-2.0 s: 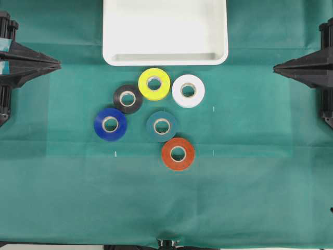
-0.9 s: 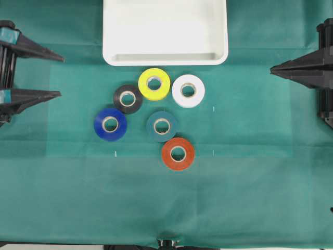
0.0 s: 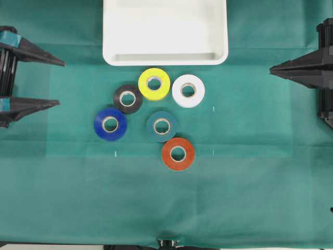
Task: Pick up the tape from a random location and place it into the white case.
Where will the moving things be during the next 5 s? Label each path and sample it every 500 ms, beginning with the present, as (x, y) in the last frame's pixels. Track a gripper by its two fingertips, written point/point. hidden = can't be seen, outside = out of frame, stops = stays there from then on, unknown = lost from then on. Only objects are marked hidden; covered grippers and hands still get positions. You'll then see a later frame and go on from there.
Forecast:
robot's left gripper: (66, 62)/(58, 108) (65, 78)/(52, 124) (73, 81)/(62, 127) (109, 87)/(98, 134) (164, 96)/(154, 144) (193, 101)/(184, 150) (192, 102)/(183, 149) (194, 104)/(186, 149) (187, 106)/(179, 149) stops

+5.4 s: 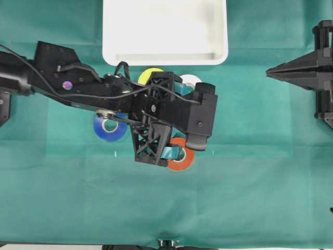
robot's left gripper: (188, 111)/(180, 151) (189, 114)/(183, 151) (186, 118)/(180, 152) (183, 126)/(176, 159) (184, 125)/(178, 157) (184, 125)/(178, 157) (179, 137)/(178, 144) (180, 137)/(178, 145) (185, 137)/(183, 146) (184, 133)/(182, 142) (180, 127)/(178, 139)

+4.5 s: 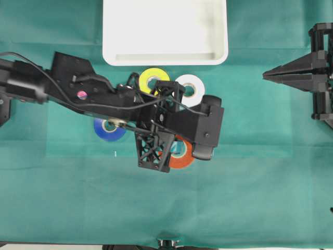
red tape roll: (177, 150) (172, 150) (170, 150) (170, 148) (170, 145) (171, 141) (171, 111) (170, 62) (169, 32) (167, 34) (164, 36)
robot's left gripper: (184, 133)/(182, 142) (180, 127)/(178, 139) (176, 129)/(173, 141) (176, 129)/(173, 140) (176, 129)/(173, 141) (176, 129)/(173, 140) (181, 76)/(180, 87) (176, 22)/(177, 33) (172, 12)/(174, 23) (172, 12)/(173, 23) (167, 17)/(169, 27)

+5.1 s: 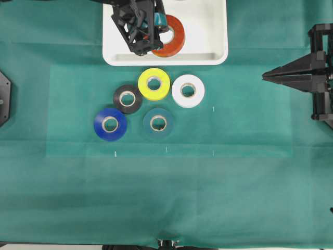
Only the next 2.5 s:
red tape roll: (164, 36) (159, 33) (157, 25) (158, 27) (159, 34) (159, 34)
robot's left gripper: (166, 19)/(167, 28) (158, 19)/(161, 27) (156, 12)/(159, 19) (156, 9)/(161, 23) (153, 3)/(163, 30) (151, 4)/(161, 31)

